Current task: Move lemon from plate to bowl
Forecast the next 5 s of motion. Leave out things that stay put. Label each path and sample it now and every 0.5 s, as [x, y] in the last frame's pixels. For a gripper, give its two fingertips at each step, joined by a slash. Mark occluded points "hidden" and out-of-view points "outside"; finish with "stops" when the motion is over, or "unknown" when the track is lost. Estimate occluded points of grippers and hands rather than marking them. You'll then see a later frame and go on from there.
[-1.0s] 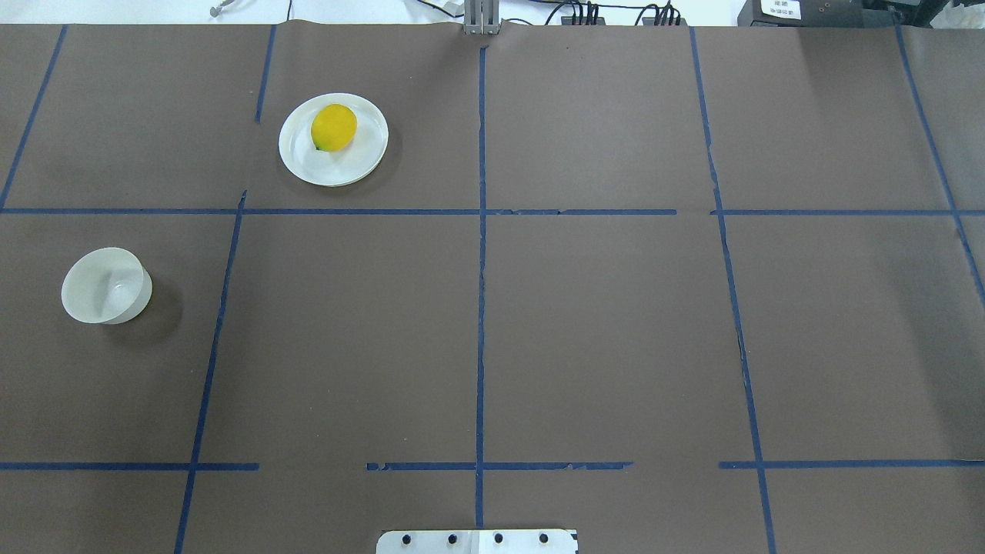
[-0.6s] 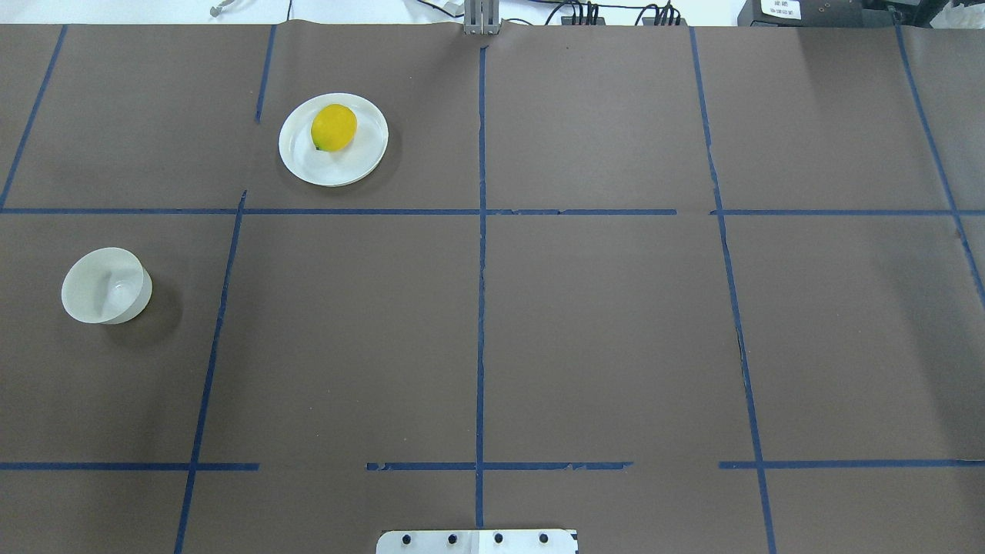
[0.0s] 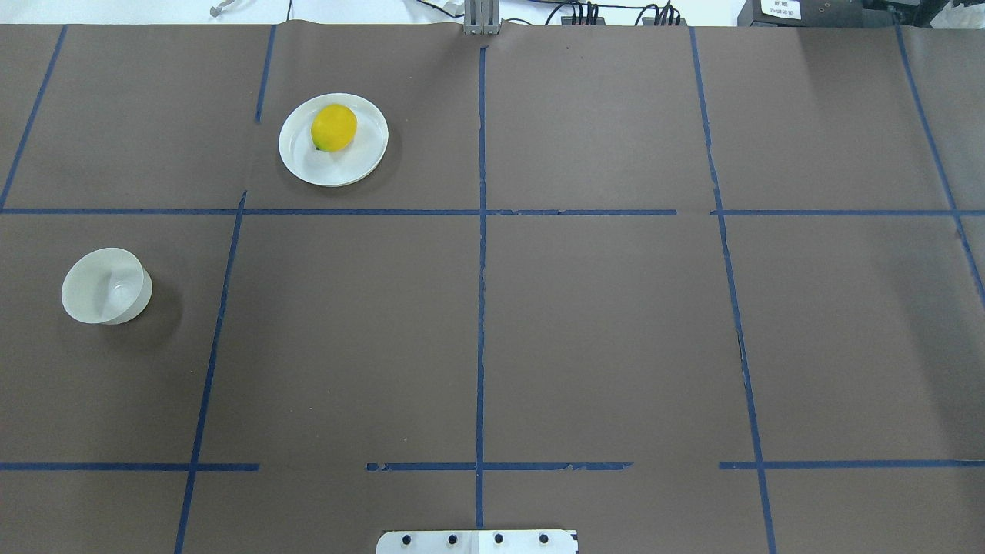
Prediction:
yellow lemon: [334, 128] [334, 128] [334, 128] [334, 128] [334, 128] [334, 128] [334, 128] [333, 129] [325, 105] [261, 134] [186, 195]
robot's left gripper: outside [25, 130]/[77, 154] [191, 120]/[244, 134] [270, 106]/[321, 113] [299, 117]/[348, 124] [310, 134]/[356, 140] [313, 134]/[358, 140] [313, 133]/[357, 138] [311, 111]/[345, 113] [251, 106]/[287, 106] [146, 172]/[185, 174]

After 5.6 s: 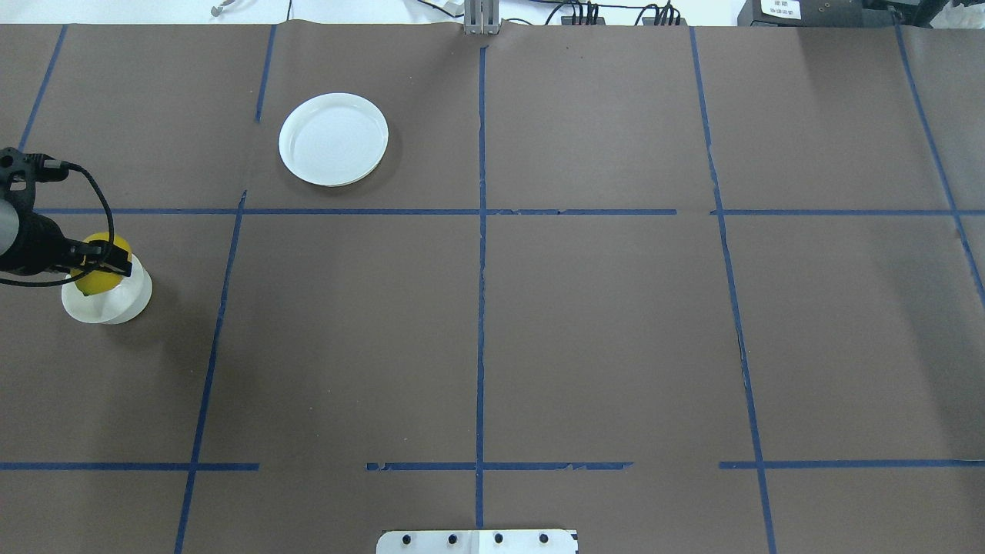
yellow lemon: [102, 265] [85, 287] [102, 282] [95, 295] stops
robot's left gripper: [85, 267]/[126, 268] [64, 296]/[106, 296] [59, 294]/[117, 295] [64, 268]/[121, 276] outside/[50, 207] outside outside outside outside stops

